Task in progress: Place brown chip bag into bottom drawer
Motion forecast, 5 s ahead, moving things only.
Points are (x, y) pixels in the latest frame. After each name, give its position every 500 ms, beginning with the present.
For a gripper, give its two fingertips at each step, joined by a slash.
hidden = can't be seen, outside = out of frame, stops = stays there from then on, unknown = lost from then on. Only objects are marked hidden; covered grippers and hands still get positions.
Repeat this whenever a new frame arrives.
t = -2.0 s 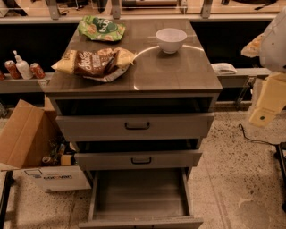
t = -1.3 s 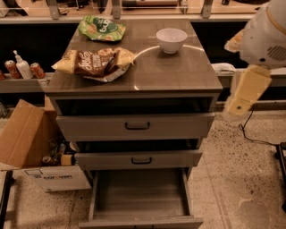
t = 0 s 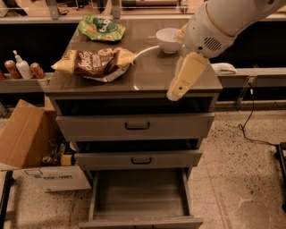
robot gripper: (172, 97)/(174, 38) (185, 99)/(183, 38) (197, 100)/(191, 39) (204, 100)/(197, 39) (204, 98)/(197, 36) (200, 95)/(196, 33) (195, 93)/(194, 30) (183, 90)/(183, 32) (171, 88)/(171, 34) (158, 84)/(158, 34) (143, 77)/(142, 30)

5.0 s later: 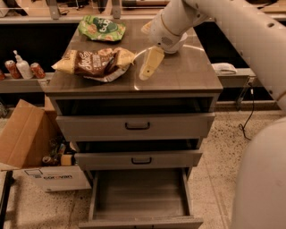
brown chip bag: (95, 64) (95, 64) (95, 64) (95, 64) (94, 64) (96, 65) (104, 68) (104, 74) (99, 85) (88, 116) (83, 142)
robot gripper: (143, 77)/(142, 30) (131, 73)/(127, 25) (123, 74)/(118, 28) (118, 78)/(113, 35) (115, 77)/(110, 47) (117, 70)/(112, 53) (122, 61)/(117, 52) (125, 65)/(120, 55) (122, 73)/(116, 62) (115, 99)/(107, 88) (112, 122)/(104, 111)

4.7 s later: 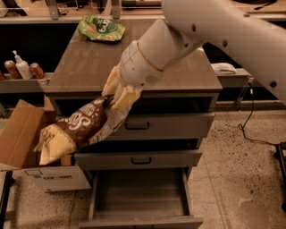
brown chip bag: (84, 127) (83, 150) (91, 170) (102, 183) (106, 189) (110, 193) (114, 197) (117, 199) (122, 198) (129, 197) (135, 194)
robot gripper: (113, 108)/(105, 97) (112, 129)/(103, 118) (116, 153)/(109, 143) (121, 172)/(117, 163) (124, 179)/(120, 171) (126, 186)/(123, 178) (128, 192)/(125, 185) (130, 196)/(127, 189) (133, 197)/(131, 190) (138, 197)/(136, 190) (144, 195)/(142, 189)

